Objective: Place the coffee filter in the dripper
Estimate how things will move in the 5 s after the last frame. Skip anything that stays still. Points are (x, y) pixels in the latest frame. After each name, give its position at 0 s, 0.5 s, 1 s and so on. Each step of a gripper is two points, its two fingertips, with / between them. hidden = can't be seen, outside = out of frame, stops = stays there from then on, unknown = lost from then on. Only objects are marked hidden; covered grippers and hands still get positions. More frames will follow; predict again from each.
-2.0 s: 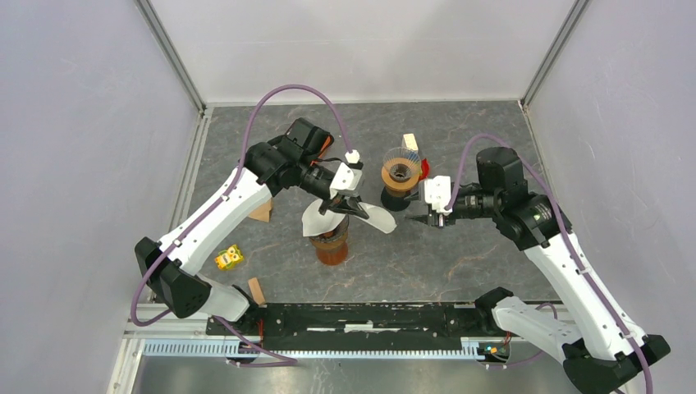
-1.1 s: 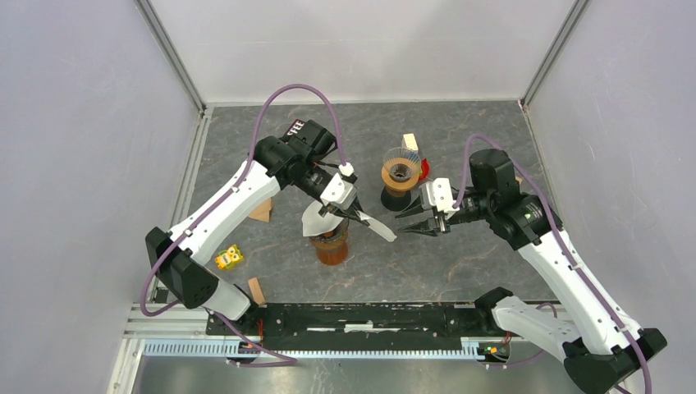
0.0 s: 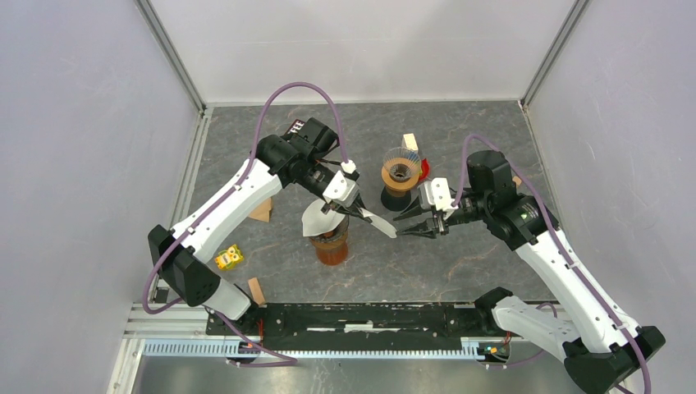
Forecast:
white paper coffee filter: (378, 223) (382, 219) (388, 193) (399, 141) (394, 155) (390, 167) (392, 163) (394, 160) (394, 159) hidden (385, 139)
robot's left gripper: (372, 221)/(372, 221) (375, 218)/(375, 218) (383, 184)/(380, 198) (362, 132)/(380, 143) (367, 129)/(384, 131) (349, 139)/(369, 138) (321, 137)/(340, 134) (322, 138)/(341, 134) (323, 137)/(341, 133) (326, 136)/(343, 133) (358, 138)/(369, 144)
robot's right gripper: (395, 232)/(393, 219) (392, 223)/(391, 216) (392, 194)/(392, 194) (404, 145)/(405, 144) (397, 143)/(397, 143) (389, 158)/(401, 147) (367, 189)/(381, 168) (379, 183)/(388, 168) (384, 176)/(386, 172) (389, 169)/(389, 169) (410, 139)/(410, 139)

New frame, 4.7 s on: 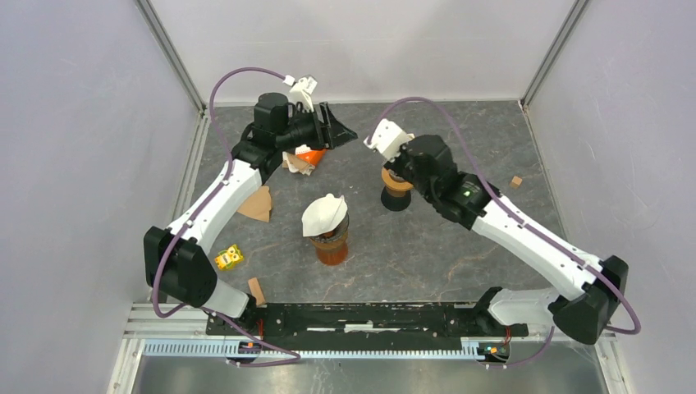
white paper coffee filter: hidden (385, 139) (381, 157) (378, 172) (377, 179) (379, 181) (380, 180) (381, 186) (383, 192) stops
robot's left gripper: (343, 135)/(357, 135) (358, 134)/(368, 153) (366, 146)/(365, 178) (357, 157)/(350, 190) (370, 159)/(365, 180) (364, 170)/(362, 181) (360, 176)/(360, 176) (355, 181)/(355, 181) stops
robot's right gripper: (402, 150)/(402, 150) (402, 143)/(402, 143) (384, 165)/(384, 165) (388, 169)/(388, 169) (382, 177)/(382, 177) (386, 175)/(386, 175) (387, 177)/(387, 177) (391, 187)/(396, 168) (387, 187)/(390, 172) (385, 189)/(387, 176) (384, 189)/(386, 176)

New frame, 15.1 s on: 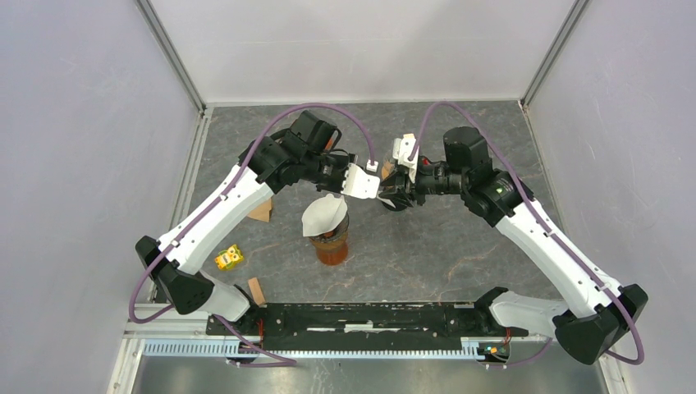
white paper coffee filter: (382, 198) (385, 197) (389, 192) (384, 145) (391, 118) (388, 120) (385, 123) (385, 126) (385, 128) (390, 136) (391, 147)
robot's left gripper: (355, 182)/(355, 182) (359, 181)/(359, 181) (363, 180)/(363, 180) (351, 126)/(368, 155) (368, 131)/(386, 135) (381, 135)/(393, 132) (384, 136)/(392, 134) (387, 138)/(391, 137) (389, 136)/(389, 136) (388, 146)/(388, 146) (387, 157)/(387, 157)
robot's right gripper: (379, 194)/(380, 184) (377, 191)/(378, 182) (378, 183)/(378, 183) (396, 150)/(396, 150) (406, 126)/(406, 126) (400, 132)/(400, 132) (400, 135)/(400, 135) (399, 136)/(399, 136) (401, 135)/(401, 135) (409, 142)/(409, 142) (410, 150)/(411, 149)

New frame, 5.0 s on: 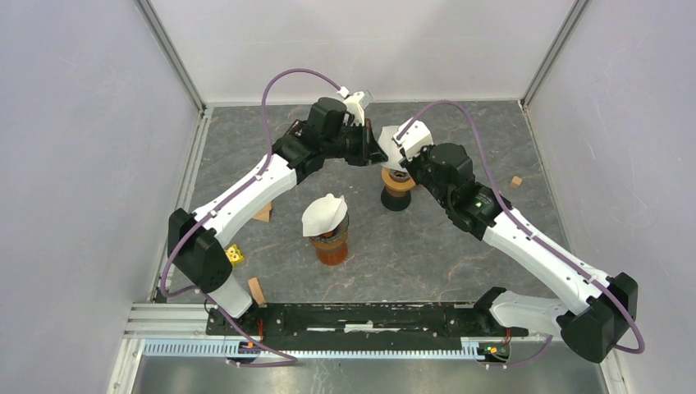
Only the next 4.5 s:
white paper coffee filter: (391, 148) (393, 156) (395, 162) (397, 160) (398, 159) (398, 158) (399, 156) (399, 158) (399, 161) (401, 164)
robot's right gripper: (410, 151)/(411, 150) (410, 159)/(411, 158) (410, 163)/(411, 162) (412, 163)/(419, 157) (410, 165)/(425, 155) stops

